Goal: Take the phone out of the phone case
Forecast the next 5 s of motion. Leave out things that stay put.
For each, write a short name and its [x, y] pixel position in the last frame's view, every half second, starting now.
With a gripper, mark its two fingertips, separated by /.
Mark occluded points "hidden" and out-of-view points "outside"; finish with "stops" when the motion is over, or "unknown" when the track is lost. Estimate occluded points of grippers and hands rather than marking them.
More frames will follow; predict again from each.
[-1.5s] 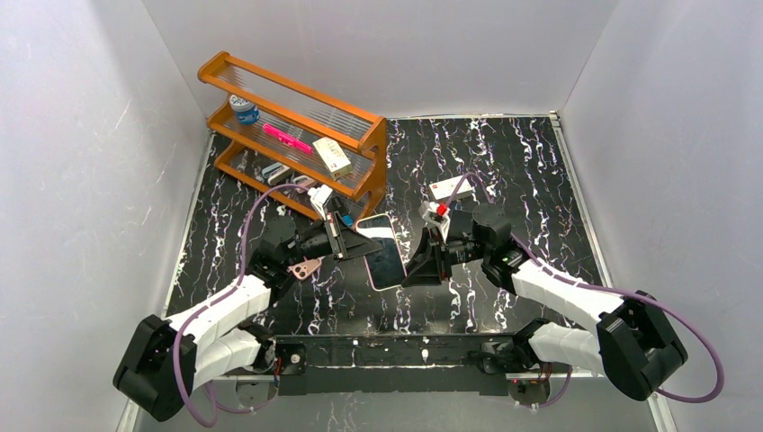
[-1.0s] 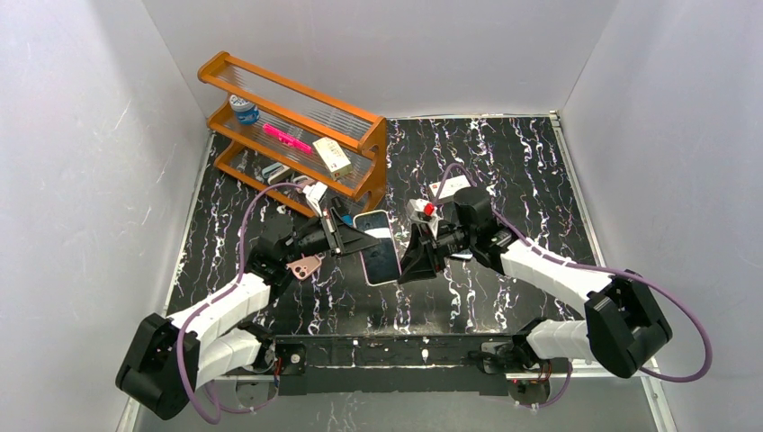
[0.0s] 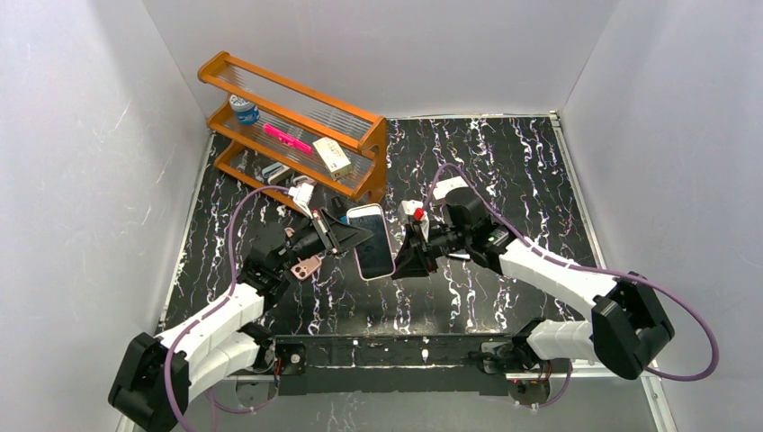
robot's right gripper: [390, 274]/[389, 269] [395, 278]/[394, 259] [384, 265]/[386, 256] [381, 265]/[381, 265] [377, 255]/[377, 255] [381, 261]/[381, 256] [387, 268]/[386, 263] [386, 267]/[386, 264] [391, 271]/[390, 267] [388, 275]/[387, 271] [384, 255]/[384, 253]

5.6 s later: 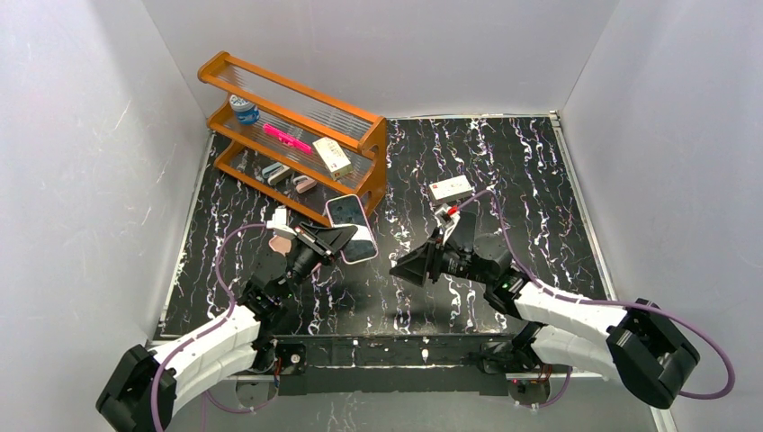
black smartphone: [352, 229] [352, 229] [356, 232] [364, 235] [366, 236] [365, 235] [357, 231] [349, 228] stops
cream phone case: [352, 229] [352, 229] [356, 232] [364, 235] [366, 236] [365, 235] [357, 231] [349, 228] stops
robot's left gripper: [355, 227]/[356, 226] [356, 226]/[356, 225] [360, 230]/[361, 228] [370, 233]/[370, 232] [377, 238]/[378, 237] [374, 236]/[374, 236] [356, 225]/[356, 224] [347, 224]/[347, 223] stops
robot's right gripper: [390, 269]/[396, 261] [373, 258]/[378, 258] [369, 241]/[373, 239] [375, 239]/[375, 239] [384, 242]/[384, 242] [386, 244]/[387, 244] [387, 254]/[392, 251] [370, 259]/[374, 257] [361, 255]/[364, 253] [355, 254]/[358, 252] [357, 254]/[357, 254]

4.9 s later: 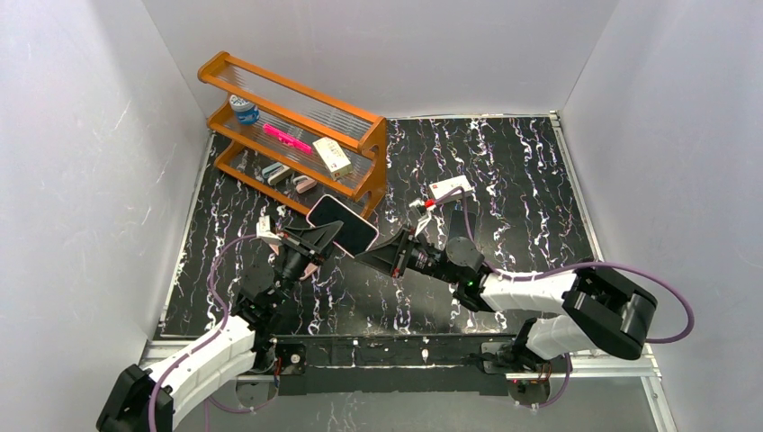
black smartphone: [342, 226] [349, 226] [355, 227] [365, 231] [374, 239] [379, 251] stops
cream phone case: [342, 226] [349, 226] [355, 227] [365, 231] [374, 239] [379, 251] stops
robot's left gripper: [342, 223]/[342, 221] [349, 226]/[347, 224] [351, 227]/[350, 225] [365, 227]/[365, 226] [376, 237]/[377, 237] [382, 249]/[383, 250] stops
robot's right gripper: [356, 255]/[356, 255] [360, 256]/[360, 256] [363, 257]/[363, 257] [376, 262]/[379, 254] [396, 278]/[401, 260] [398, 288]/[397, 272] [399, 291]/[397, 283] [397, 287]/[397, 287] [400, 294]/[395, 282] [398, 291]/[394, 281] [396, 289]/[394, 283]

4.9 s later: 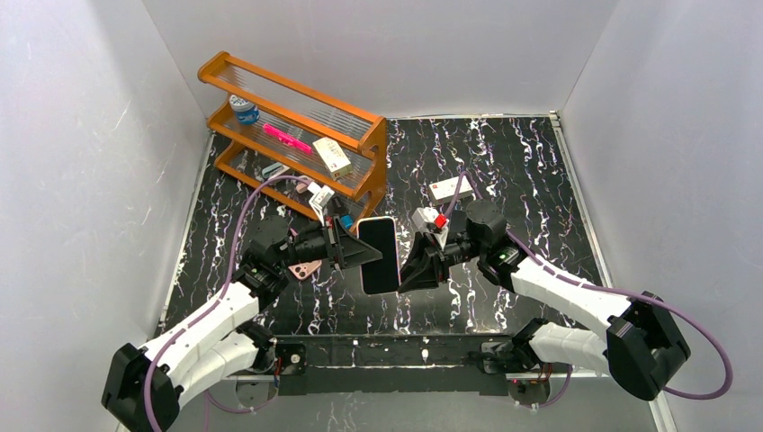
black smartphone: [378, 255] [383, 254] [382, 244] [369, 241] [357, 239] [358, 236] [360, 234] [362, 232] [364, 232] [368, 231] [374, 227]
cream phone case: [378, 255] [383, 254] [382, 244] [369, 241] [357, 239] [358, 236] [360, 234] [362, 232] [364, 232] [368, 231] [374, 227]
robot's left gripper: [382, 252]/[383, 253] [387, 250]/[388, 250] [385, 239]/[386, 239] [370, 234]/[371, 234] [356, 233]/[357, 233] [358, 229]/[360, 228] [361, 228]/[361, 227] [362, 227]/[363, 226] [366, 229]/[367, 228] [375, 237]/[376, 237] [370, 246]/[373, 249]
robot's right gripper: [396, 289]/[394, 283] [395, 287]/[394, 282] [393, 269]/[393, 266] [395, 248]/[396, 245] [395, 259]/[400, 255] [390, 256]/[392, 257] [388, 254]/[390, 255] [388, 252]/[390, 253] [385, 251]/[385, 250] [383, 250]/[383, 250] [392, 241]/[393, 241]

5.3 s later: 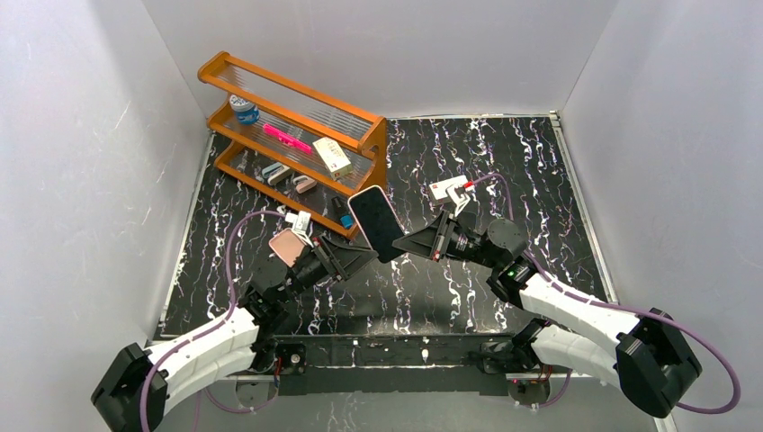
black smartphone: [378, 224] [378, 224] [379, 223] [379, 223] [379, 223] [382, 232] [395, 233] [414, 225] [429, 216] [437, 214] [450, 216]
cream phone case: [378, 223] [378, 223] [378, 223] [379, 223] [378, 223] [363, 232] [320, 238] [282, 248] [269, 262] [268, 273] [268, 280]
robot's left gripper: [372, 250]/[377, 252] [371, 249]/[376, 252] [372, 251]/[376, 252] [374, 252]/[379, 253] [381, 246]/[383, 246] [368, 249]/[369, 249] [328, 253]/[329, 252] [277, 263]/[279, 261] [267, 279]/[269, 277] [273, 288]/[275, 286] [260, 301]/[284, 273]
robot's right gripper: [393, 242]/[393, 242] [393, 242]/[393, 242] [393, 241]/[393, 241] [394, 242]/[394, 242] [393, 243]/[393, 243] [396, 252]/[396, 252] [407, 250]/[408, 250] [424, 241]/[424, 241] [437, 231]/[438, 232] [443, 228]/[443, 228] [452, 231]/[452, 232]

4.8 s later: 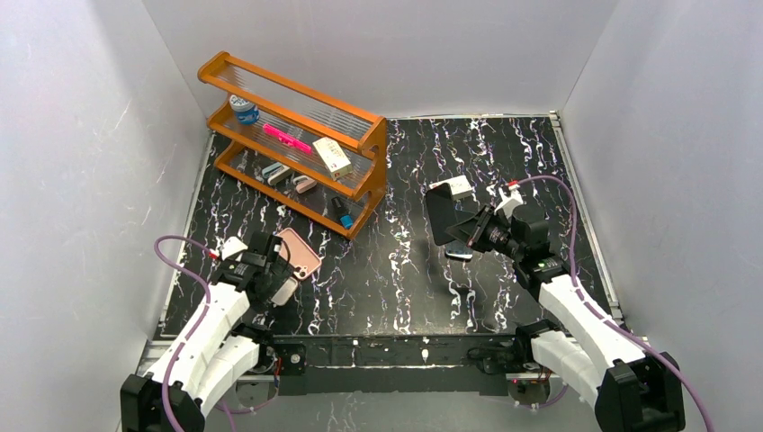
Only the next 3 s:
black smartphone: [441, 214] [468, 222] [491, 236] [484, 237] stops
robot's left gripper: [263, 298]/[283, 275] [254, 288]/[280, 260] [241, 248]/[274, 230] [241, 244]/[275, 229] [243, 243]/[277, 229] [227, 238]/[264, 223] [169, 235]/[210, 213]
robot's right gripper: [448, 229]/[449, 229] [475, 232]/[475, 233] [493, 245]/[493, 245] [485, 250]/[485, 250] [481, 250]/[496, 260] [494, 233]/[519, 250] [565, 192]/[600, 213]

